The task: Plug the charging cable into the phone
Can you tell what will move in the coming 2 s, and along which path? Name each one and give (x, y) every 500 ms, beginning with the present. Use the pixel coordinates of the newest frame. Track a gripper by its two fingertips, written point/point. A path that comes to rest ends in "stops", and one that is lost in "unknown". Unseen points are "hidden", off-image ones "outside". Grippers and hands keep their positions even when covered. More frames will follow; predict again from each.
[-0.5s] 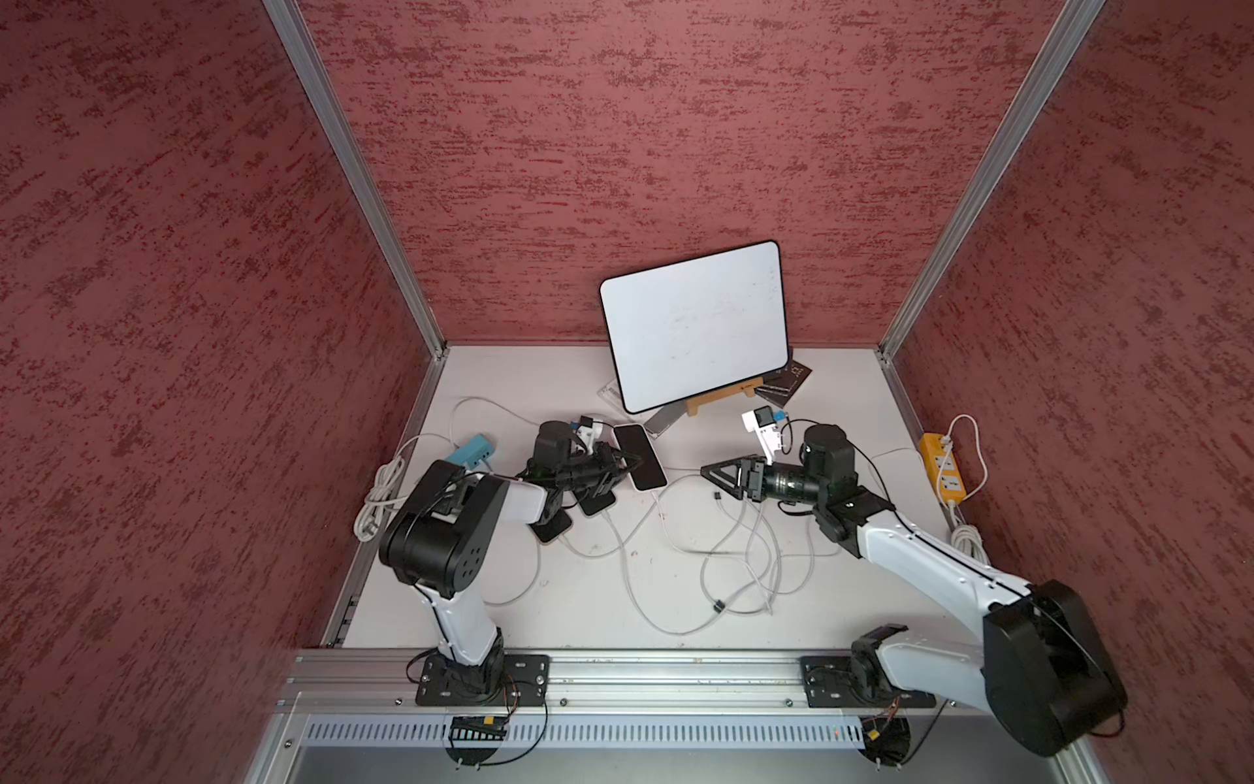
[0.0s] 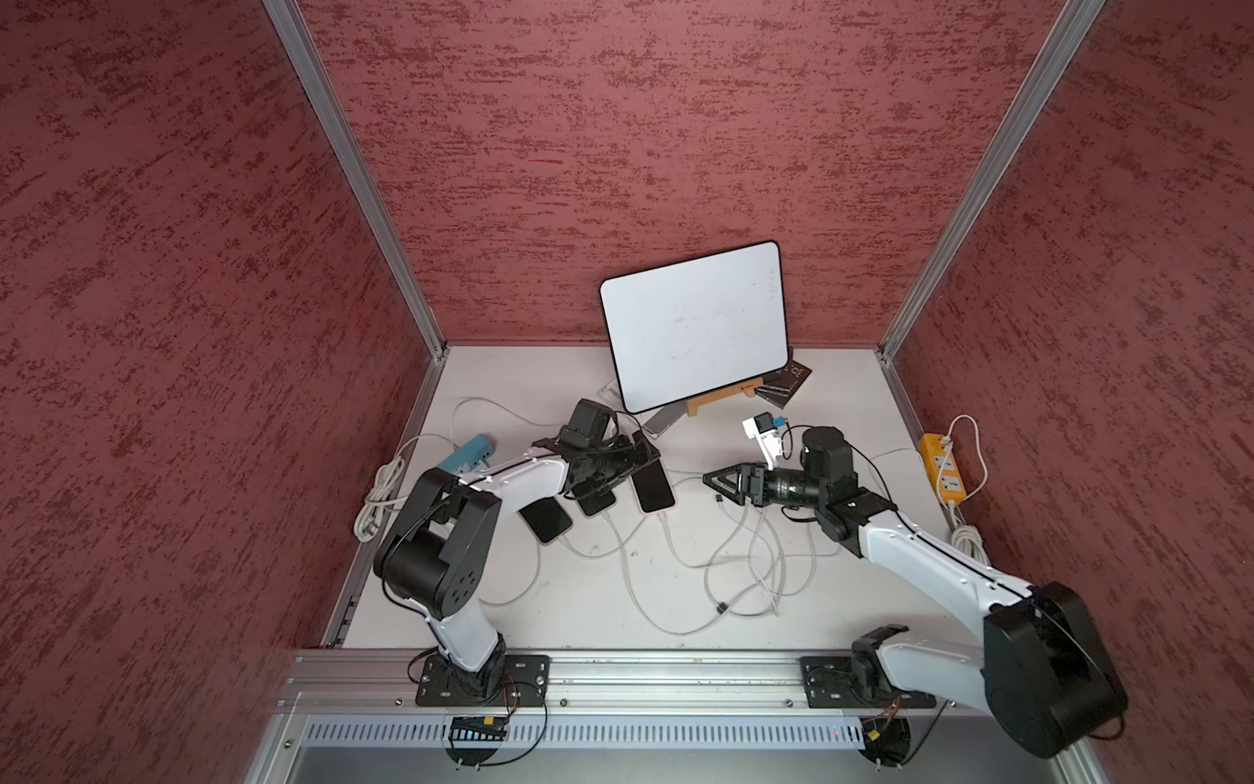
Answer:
robot's left gripper: (625, 477)/(658, 455) (513, 463)/(563, 450) (473, 465)/(520, 455) (491, 440)/(535, 437) (492, 440)/(537, 437)
robot's right gripper: (703, 478)/(717, 476) (758, 434)/(803, 434) (802, 456)/(852, 461) (807, 434)/(855, 440) (804, 436)/(851, 441)

